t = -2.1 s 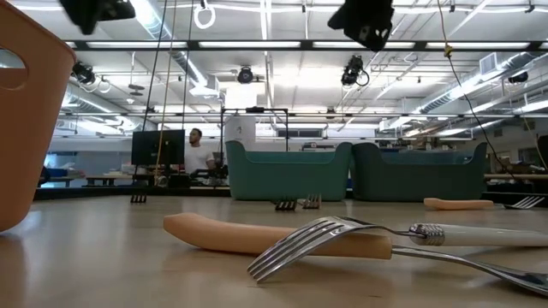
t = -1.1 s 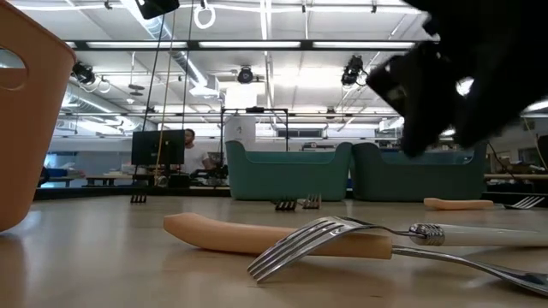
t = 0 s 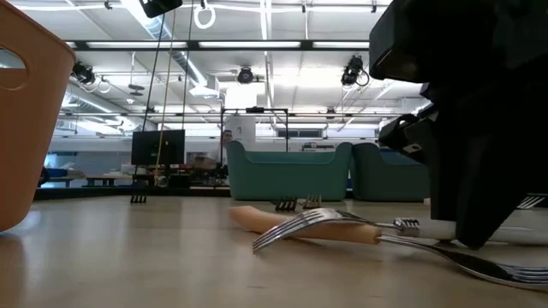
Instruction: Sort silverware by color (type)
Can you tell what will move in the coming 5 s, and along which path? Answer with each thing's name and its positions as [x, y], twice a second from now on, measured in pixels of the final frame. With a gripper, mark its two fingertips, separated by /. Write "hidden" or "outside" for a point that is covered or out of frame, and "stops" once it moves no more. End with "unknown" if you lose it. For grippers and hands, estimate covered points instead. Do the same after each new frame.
white-handled fork: [409, 229] [434, 111] [418, 83] [423, 122] [424, 153] [426, 158] hidden hidden hidden hidden hidden
robot's left gripper: [172, 6]/outside [206, 14]/[205, 4] [244, 9]/[246, 0] [261, 9]/[263, 1] [260, 15]/[262, 8] [260, 36]/[264, 31] [284, 81]/[289, 76] [281, 145]/[288, 141] [273, 184]/[281, 181] [276, 195]/[285, 192] [274, 220]/[283, 219]
robot's right gripper: [484, 248]/[467, 246] [415, 103]/[410, 106] [433, 82]/[435, 81] [423, 119]/[425, 118] [427, 156]/[427, 153] [426, 142]/[428, 138] [413, 85]/[418, 83] [415, 77]/[420, 76] stops

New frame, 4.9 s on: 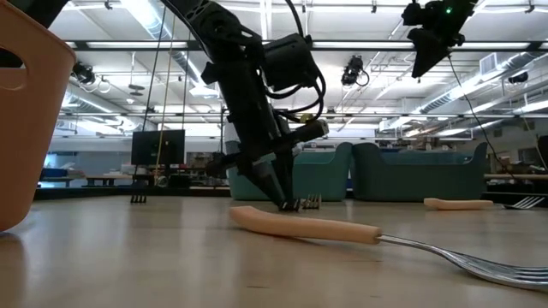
black fork: [288, 204] [268, 204] [243, 168] [190, 63] hidden hidden hidden hidden hidden hidden hidden
robot's left gripper: [278, 214]/[288, 212] [263, 224]/[264, 224] [248, 177]/[249, 177] [195, 60]/[196, 59] outside outside outside [50, 19]/[45, 5] [169, 58]/[174, 53] [175, 69]/[179, 67] [176, 71]/[179, 70]
robot's right gripper: [413, 77]/[417, 76] [412, 77]/[416, 77] [412, 77]/[416, 77] [412, 77]/[417, 77] [419, 81]/[425, 82] [409, 76]/[416, 79] [411, 73]/[418, 78] [487, 69]/[497, 74] [529, 70]/[539, 77] outside outside

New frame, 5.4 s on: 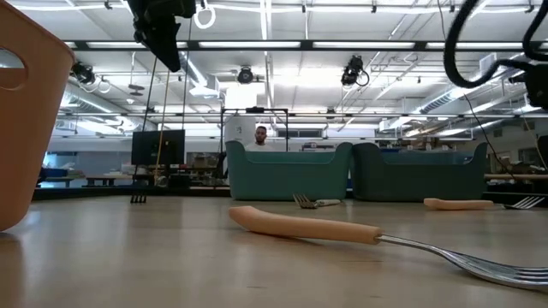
peach-handled fork: hidden hidden hidden [386, 109] [331, 97] [307, 124] [291, 162] hidden hidden hidden hidden
robot's left gripper: [176, 71]/[179, 70] [176, 71]/[179, 70] [190, 66]/[193, 63] [213, 51]/[217, 48] [211, 60]/[216, 58] [214, 75]/[219, 74] [210, 79]/[217, 78] [218, 78]/[224, 76] [237, 65]/[240, 62] [244, 56]/[246, 51] [248, 50]/[249, 45]
robot's right gripper: outside outside outside [357, 106]/[363, 111] [316, 80]/[318, 84] [311, 117]/[313, 119] [308, 118]/[311, 121] [327, 84]/[330, 88] [437, 78]/[444, 85] [493, 64]/[506, 69] outside

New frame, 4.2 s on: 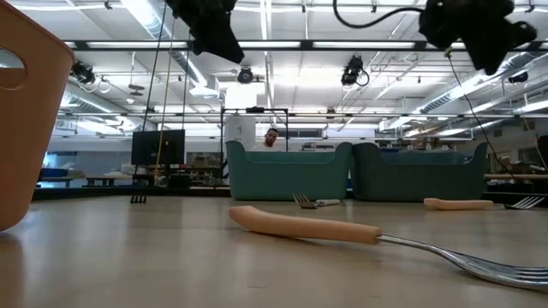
robot's left gripper: [240, 61]/[243, 57] [246, 52]/[248, 47] stops
robot's right gripper: [482, 69]/[493, 74] [522, 57]/[539, 62] outside outside outside outside outside outside outside outside outside

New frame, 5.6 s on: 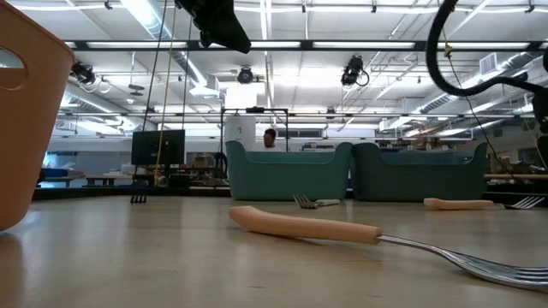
white-handled fork: hidden [485, 139] [419, 92] [403, 97] [421, 145] hidden hidden hidden hidden hidden hidden
robot's left gripper: [248, 51]/[250, 46] [250, 48]/[252, 43] [252, 49]/[254, 44] [244, 60]/[249, 55] [243, 61]/[248, 56] [243, 61]/[248, 56] [270, 61]/[275, 55] [273, 64]/[277, 59] stops
robot's right gripper: outside [501, 128]/[511, 133] [402, 95]/[406, 97] [398, 90]/[400, 89] [420, 149]/[420, 148] [432, 172]/[432, 168] [422, 115]/[425, 112] [462, 104]/[460, 109] [467, 139]/[461, 143] [475, 176]/[463, 176] [477, 200]/[464, 200]

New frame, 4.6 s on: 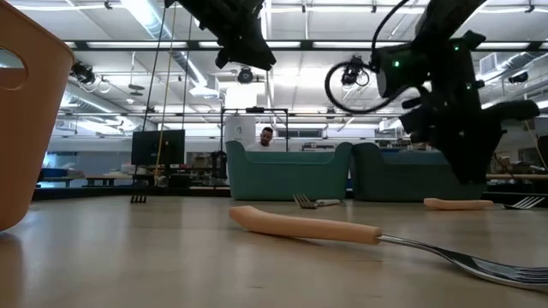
peach-handled fork: [482, 204] [480, 204] [461, 184] [443, 164] [386, 108] [320, 44] [316, 46] [312, 48] [299, 63] [282, 120] [281, 147]
robot's left gripper: [270, 67]/[275, 62] [270, 67]/[274, 62] [269, 68]/[274, 63] [269, 68]/[274, 63] [268, 60]/[273, 54] [289, 27]/[292, 21] [292, 15]/[296, 8] [291, 16]/[295, 9] [288, 29]/[290, 27] [276, 101]/[278, 101] [286, 113]/[289, 112]
robot's right gripper: [479, 184]/[467, 184] [477, 206]/[465, 206] [478, 215]/[471, 214] [447, 187]/[442, 188] [376, 108]/[373, 109] [311, 31]/[312, 33] [306, 23]/[308, 24] [297, 32]/[299, 33] [298, 32]/[303, 35] [308, 24]/[314, 28] [313, 32]/[319, 35]

